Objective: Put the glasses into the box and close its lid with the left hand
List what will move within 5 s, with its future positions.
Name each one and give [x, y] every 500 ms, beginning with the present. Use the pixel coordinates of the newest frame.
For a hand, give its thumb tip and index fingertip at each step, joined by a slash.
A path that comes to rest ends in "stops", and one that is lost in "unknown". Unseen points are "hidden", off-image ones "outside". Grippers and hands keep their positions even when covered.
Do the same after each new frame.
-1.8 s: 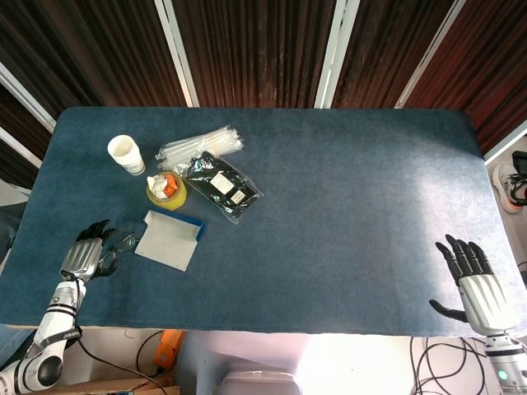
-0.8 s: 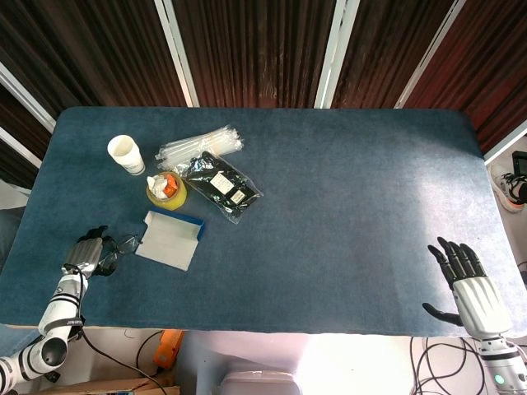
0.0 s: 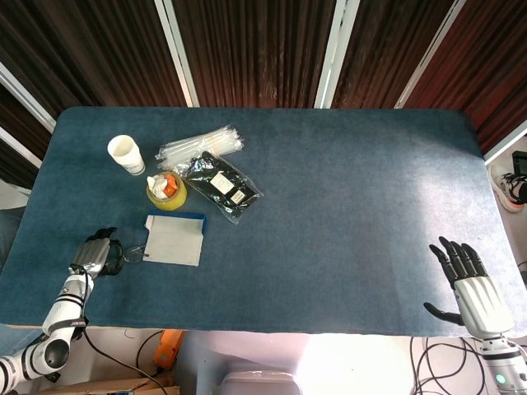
thin-framed glasses: [125, 255] [128, 253] [147, 244] [175, 236] [178, 232] [176, 227] stops
left robot hand: [121, 258]/[121, 251] [123, 256]/[123, 249] [144, 243]/[147, 235] [173, 232]/[175, 225] [176, 227]/[177, 220] [174, 222]/[174, 214] [172, 220]/[174, 211] [170, 219]/[173, 202] [169, 242]/[174, 217] [157, 280]/[170, 247] [158, 273]/[171, 243]
right robot hand: [424, 304]/[430, 245] [423, 305]/[428, 246] [422, 308]/[427, 248] [425, 307]/[430, 247] [427, 307]/[432, 246] [428, 307]/[433, 246] [428, 307]/[434, 246] [427, 309]/[432, 248] [424, 310]/[428, 249] [421, 314]/[422, 254] [422, 314]/[424, 253]

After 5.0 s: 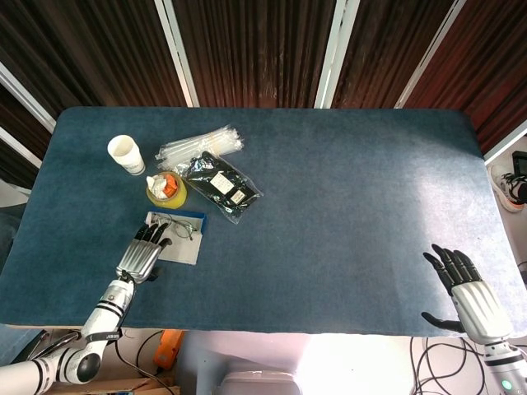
thin-framed glasses: [175, 225] [175, 225] [175, 226] [175, 226] [177, 224] [177, 217] [177, 216] [186, 229] [194, 235] hidden hidden
blue glasses box with grey lining: [174, 236] [174, 236] [174, 236] [174, 236] [177, 234] [177, 224] [176, 217] [186, 228] [193, 235] stops
left robot hand: [158, 273]/[171, 243] [158, 270]/[170, 240] [159, 267]/[169, 241] [160, 264]/[170, 242] [163, 261]/[172, 240] [166, 248]/[171, 233] [168, 237]/[171, 231] [176, 245]/[178, 241] [179, 242]/[179, 236] [180, 235]/[182, 224] [182, 228]/[185, 211]

